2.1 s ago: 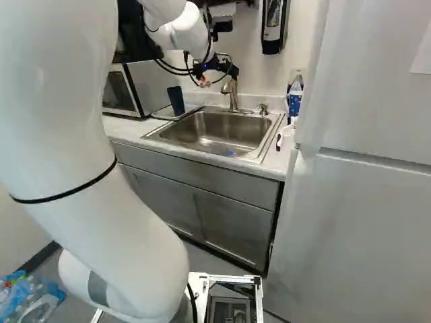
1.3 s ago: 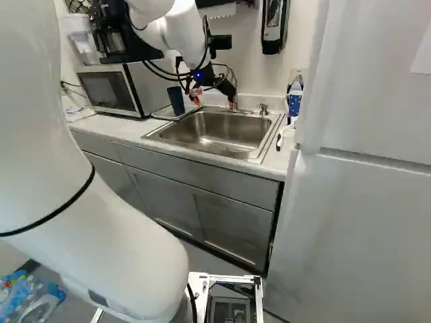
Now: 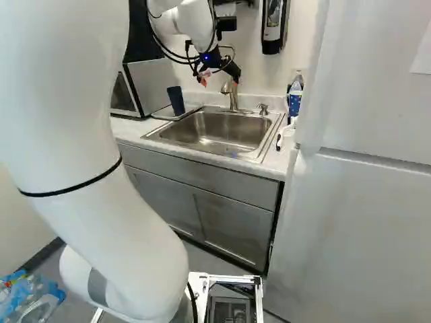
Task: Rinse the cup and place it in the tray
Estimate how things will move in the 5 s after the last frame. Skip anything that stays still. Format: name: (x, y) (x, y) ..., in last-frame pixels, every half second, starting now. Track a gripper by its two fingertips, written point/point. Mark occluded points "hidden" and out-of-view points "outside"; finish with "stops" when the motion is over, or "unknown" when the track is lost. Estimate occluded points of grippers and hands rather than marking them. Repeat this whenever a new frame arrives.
black gripper with orange tips: (205, 87)/(236, 85) (205, 75)/(237, 74) (204, 66)/(235, 66) (201, 60)/(231, 59) (200, 58)/(229, 56) (200, 58)/(229, 56) (201, 60)/(230, 59) (202, 63)/(230, 62) (203, 66)/(230, 65) (202, 69)/(230, 68) (200, 72)/(229, 71)

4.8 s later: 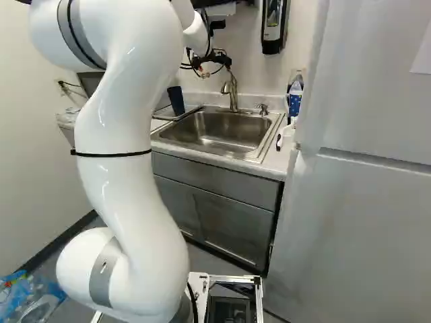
black gripper with orange tips: (201, 71)/(229, 69) (200, 71)/(228, 70) (200, 69)/(229, 68) (202, 75)/(232, 74) (201, 85)/(232, 86) (198, 97)/(230, 98) (195, 107)/(229, 108) stops

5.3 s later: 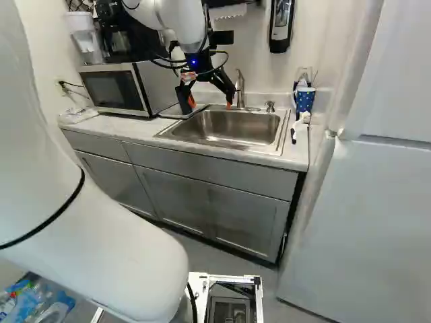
black gripper with orange tips: (194, 107)/(229, 109) (194, 107)/(229, 109) (194, 107)/(229, 109) (194, 107)/(229, 109) (194, 107)/(229, 109) (194, 109)/(229, 110) (194, 111)/(228, 112) (195, 117)/(228, 118) (194, 123)/(227, 124) (193, 131)/(225, 131) (190, 139)/(222, 138)

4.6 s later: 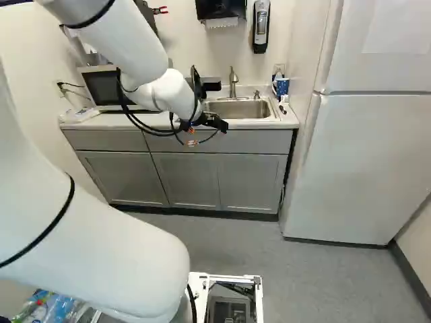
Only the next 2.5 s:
black gripper with orange tips: (193, 133)/(225, 133) (189, 141)/(222, 140) (185, 147)/(218, 146) (183, 151)/(216, 150) (181, 155)/(215, 153) (180, 157)/(213, 155)

